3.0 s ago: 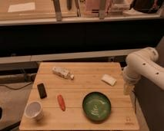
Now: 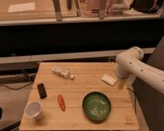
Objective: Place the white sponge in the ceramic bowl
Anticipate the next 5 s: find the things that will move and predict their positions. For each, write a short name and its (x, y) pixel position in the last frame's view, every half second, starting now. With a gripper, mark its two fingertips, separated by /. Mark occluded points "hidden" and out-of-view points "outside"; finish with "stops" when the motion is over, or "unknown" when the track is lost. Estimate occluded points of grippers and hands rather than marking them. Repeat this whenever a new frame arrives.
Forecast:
robot's right gripper: (120, 89)/(114, 73) (118, 88)/(111, 72) (117, 88)/(110, 72) (115, 87)/(108, 73) (115, 88)/(107, 74) (114, 89)/(106, 75) (114, 89)/(106, 76) stops

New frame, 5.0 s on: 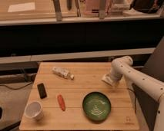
robot's right gripper: (114, 89)/(106, 76) (114, 89)/(106, 76) (112, 85)/(108, 79) (110, 81)/(110, 80) (111, 80)/(111, 79) (114, 82)/(109, 74) (116, 85)/(110, 71) (116, 86)/(110, 72) (115, 86)/(109, 73) (115, 87)/(109, 73) (111, 84)/(108, 77)

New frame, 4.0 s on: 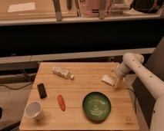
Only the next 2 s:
robot's right gripper: (115, 86)/(109, 73) (115, 87)/(109, 73) (111, 84)/(108, 77) (110, 81)/(110, 80) (109, 80)/(109, 80)

